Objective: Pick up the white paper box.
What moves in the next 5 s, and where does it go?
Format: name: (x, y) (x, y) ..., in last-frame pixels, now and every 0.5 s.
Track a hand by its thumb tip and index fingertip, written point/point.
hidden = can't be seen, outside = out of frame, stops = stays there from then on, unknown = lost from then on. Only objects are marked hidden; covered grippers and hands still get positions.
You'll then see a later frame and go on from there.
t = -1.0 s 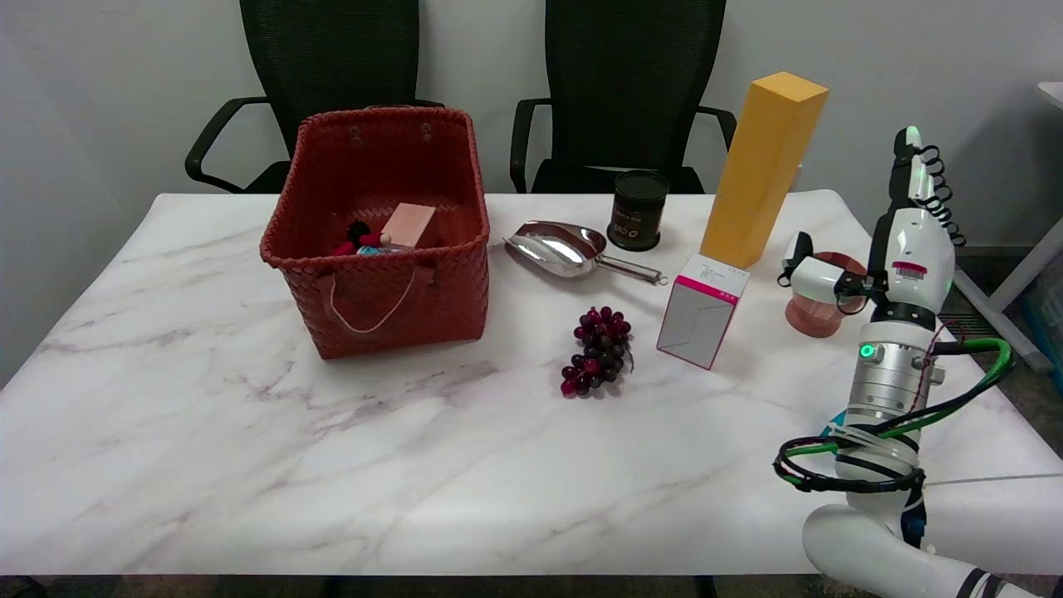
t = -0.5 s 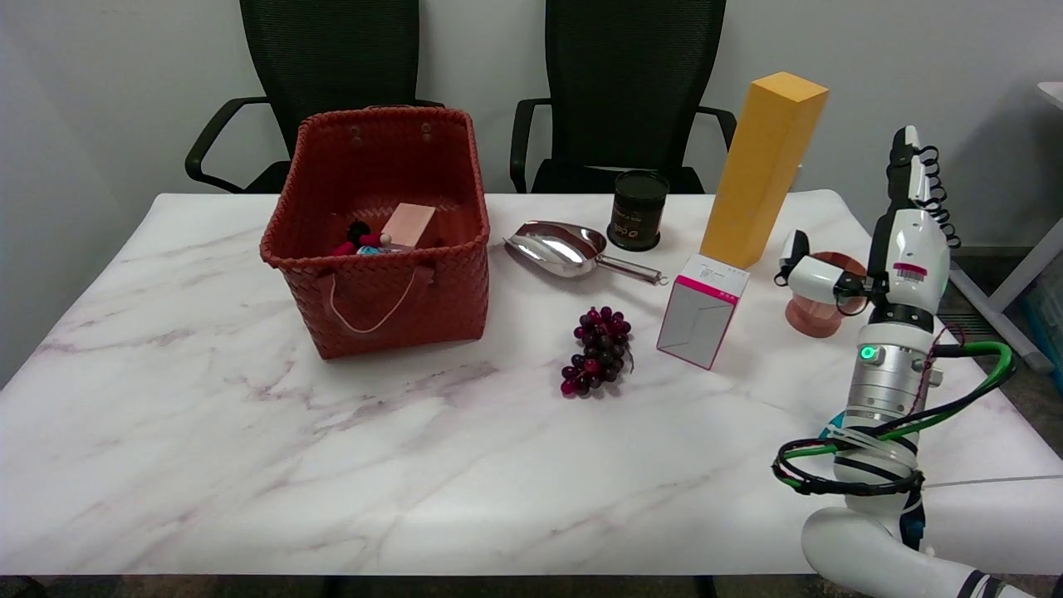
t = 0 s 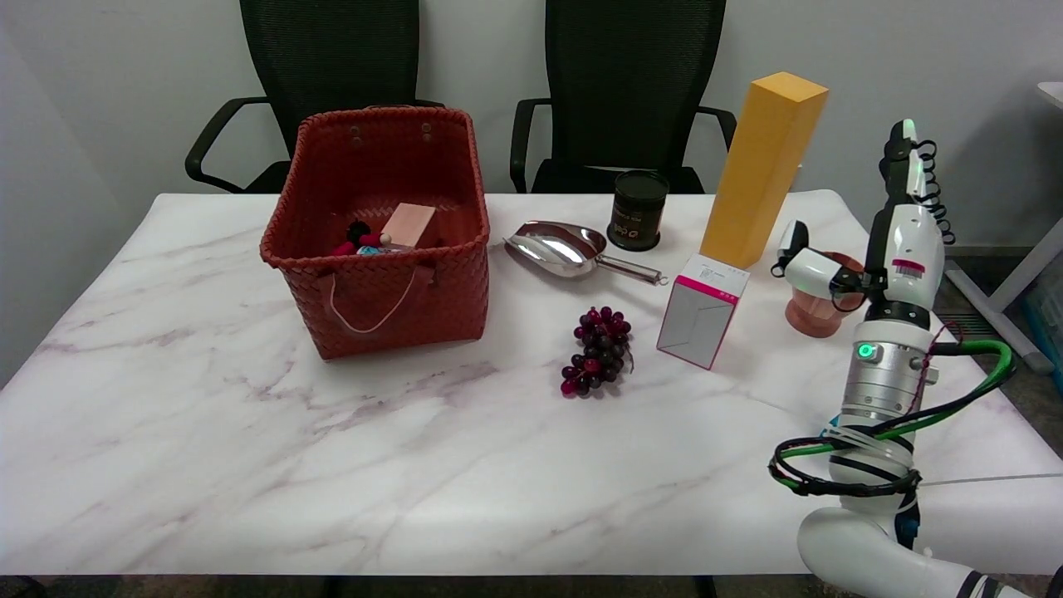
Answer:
five-fingered robot hand: (791, 224)/(899, 126) (777, 224)/(882, 126) (766, 228)/(874, 133) (727, 255)/(855, 150) (706, 274)/(827, 169) (714, 286)/(799, 198) (718, 301)/(786, 220) (710, 311)/(771, 231) (699, 319)/(754, 241) (691, 321)/(744, 246) (685, 318)/(739, 248)

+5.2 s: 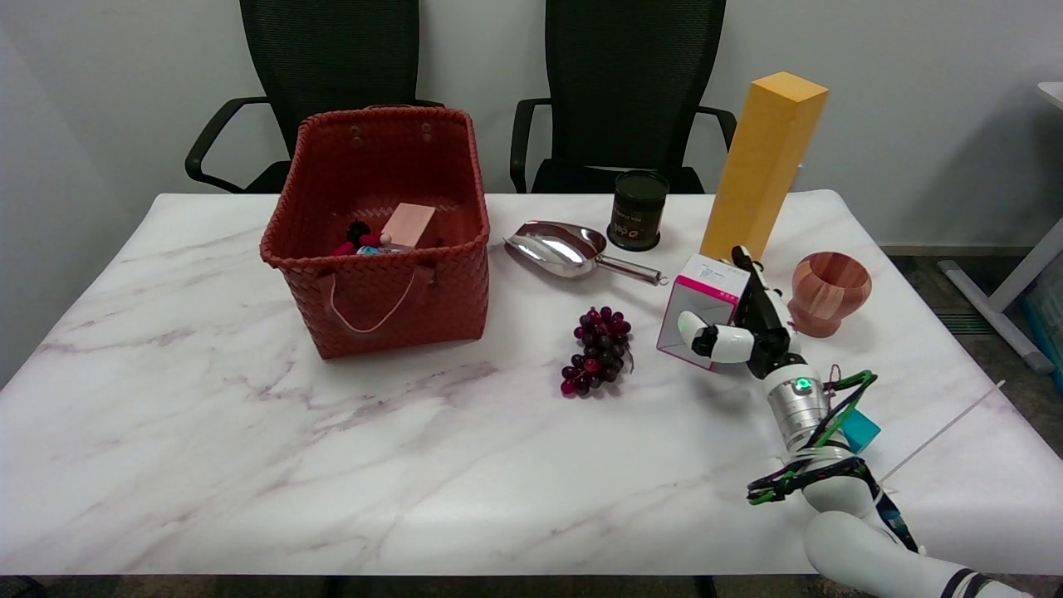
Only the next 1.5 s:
five-fingered robot hand: (683, 317)/(737, 249) (673, 315)/(724, 252) (669, 307)/(718, 268) (675, 291)/(724, 273)

